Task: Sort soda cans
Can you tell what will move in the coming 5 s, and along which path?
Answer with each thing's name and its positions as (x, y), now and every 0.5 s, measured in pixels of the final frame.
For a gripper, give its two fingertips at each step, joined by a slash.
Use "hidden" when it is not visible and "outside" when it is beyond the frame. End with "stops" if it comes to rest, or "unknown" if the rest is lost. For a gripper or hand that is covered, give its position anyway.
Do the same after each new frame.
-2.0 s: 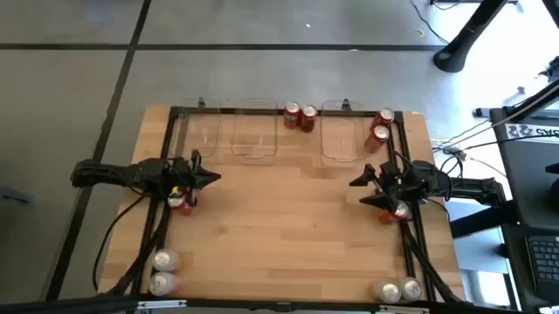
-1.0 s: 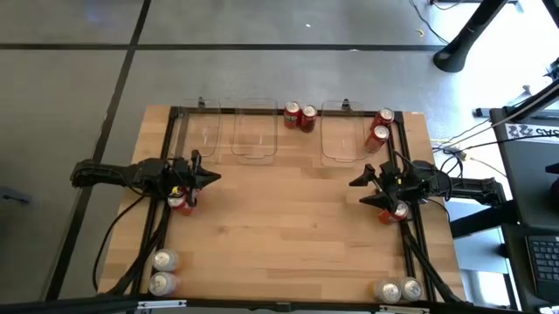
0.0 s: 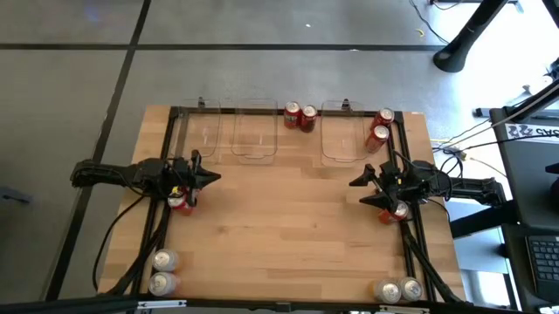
robot's left gripper: (221, 177)/(221, 177) (221, 177)/(221, 177) (221, 177)/(221, 177) (213, 161)/(213, 161) (205, 148)/(205, 148) (189, 156)/(189, 156) (184, 160)/(184, 160) (179, 160)/(188, 168) (182, 161)/(192, 173) stops
robot's right gripper: (358, 201)/(349, 186) (357, 198)/(349, 183) (352, 177)/(351, 163) (353, 167)/(355, 154) stops

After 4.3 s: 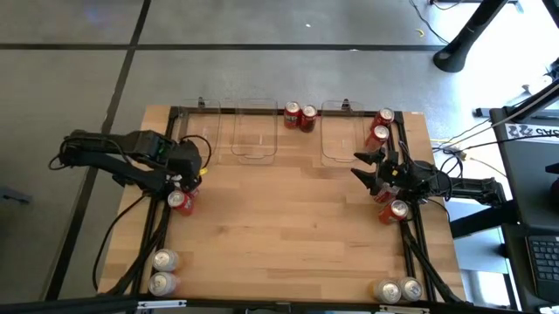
dark red soda can: (186, 185) (186, 185) (186, 185) (186, 185) (186, 185) hidden hidden hidden (218, 178) (218, 148) (208, 113)
robot's left gripper: (183, 162)/(193, 175) (184, 160)/(195, 174) (181, 161)/(196, 178) (173, 170)/(189, 185) (177, 174)/(192, 190) (180, 176)/(194, 192) (183, 179)/(193, 191) (190, 177)/(201, 190) (201, 165)/(212, 178) (198, 138)/(211, 149) (189, 110)/(205, 118)

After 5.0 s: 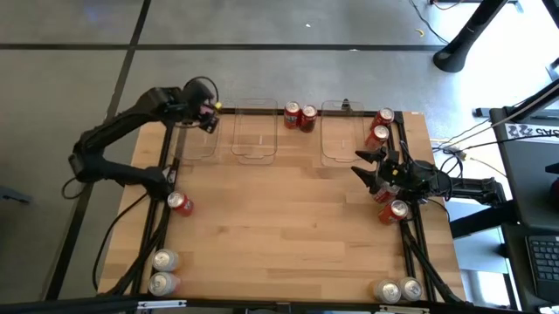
robot's left gripper: (189, 110)/(205, 118) (194, 107)/(208, 115) (195, 108)/(209, 115) (198, 110)/(212, 117) (195, 110)/(210, 119) (194, 97)/(210, 105) (209, 96)/(224, 108) (228, 113)/(239, 130) (245, 127)/(254, 145) (246, 137)/(254, 154) (247, 136)/(256, 154)
robot's right gripper: (351, 167)/(355, 153) (351, 167)/(355, 153) (351, 167)/(355, 153) (351, 168)/(355, 153) (351, 168)/(355, 153) (351, 168)/(355, 153) (351, 168)/(355, 153) (355, 165)/(357, 150) (356, 150)/(364, 135) (344, 130)/(360, 117) (319, 113)/(334, 100)

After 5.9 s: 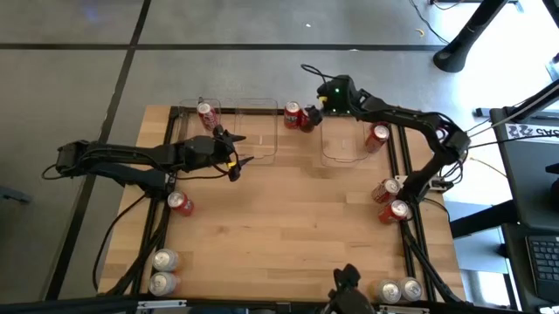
dark red soda can: (307, 119) (307, 119) (308, 118) (306, 121) (297, 140) (283, 169) (272, 183) (268, 186) stops
robot's left gripper: (246, 138)/(254, 157) (247, 138)/(254, 157) (247, 138)/(253, 157) (247, 138)/(254, 157) (246, 139)/(253, 157) (244, 141)/(251, 159) (242, 152)/(248, 171) (243, 154)/(248, 172) (243, 155)/(249, 173) (246, 156)/(252, 174) (261, 164)/(263, 183)
robot's right gripper: (305, 110)/(316, 99) (303, 118)/(314, 107) (303, 117)/(312, 109) (302, 119)/(311, 109) (293, 141)/(299, 128) (280, 177)/(283, 161) (269, 188)/(271, 172) (266, 191)/(267, 176) (263, 191)/(265, 173) (271, 187)/(272, 168) (298, 189)/(300, 170)

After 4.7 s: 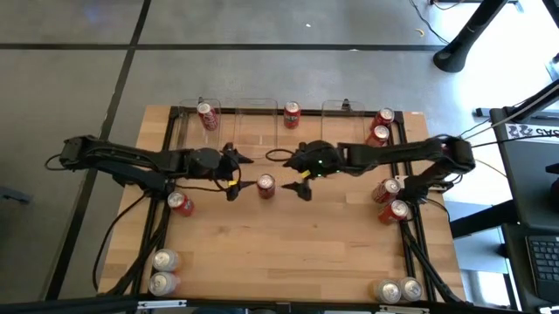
dark red soda can: (266, 187) (266, 187) (266, 187) (266, 187) (266, 187) (266, 185) (255, 166) (223, 126) (216, 124) (212, 127) (211, 132)
robot's left gripper: (255, 163)/(257, 182) (264, 168)/(267, 187) (266, 169)/(270, 187) (267, 170)/(269, 188) (269, 174)/(271, 192) (269, 175)/(272, 191) (257, 155)/(262, 171) (217, 114)/(230, 126) (202, 112)/(217, 120) (200, 119)/(215, 124) (202, 125)/(217, 130)
robot's right gripper: (283, 187)/(285, 168) (300, 193)/(302, 174) stops

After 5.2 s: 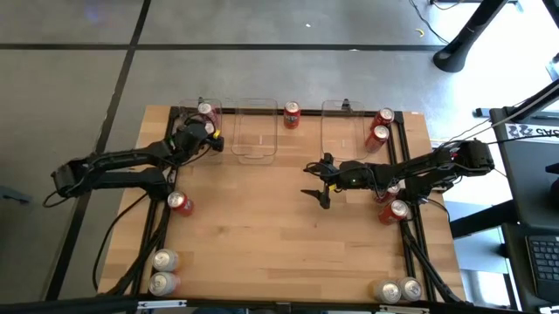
dark red soda can: (385, 191) (385, 191) (385, 191) (385, 191) (385, 191) (385, 191) (385, 191) (384, 191) (362, 188) (328, 188) (302, 190)
robot's left gripper: (204, 127)/(218, 131) (202, 120)/(219, 127) (224, 113)/(236, 128) (234, 131)/(241, 149) (234, 130)/(241, 148) (234, 130)/(241, 148) (234, 130)/(241, 148) (234, 131)/(241, 149) (234, 130)/(241, 149) (237, 136)/(243, 156) (245, 147)/(250, 166)
robot's right gripper: (300, 189)/(303, 170) (300, 189)/(303, 170) (300, 188)/(304, 170) (331, 159)/(345, 143) (362, 174)/(380, 162) (374, 184)/(391, 171) (384, 195)/(399, 181) (382, 196)/(394, 184) (367, 192)/(379, 182) (334, 191)/(343, 179) (305, 194)/(310, 180)

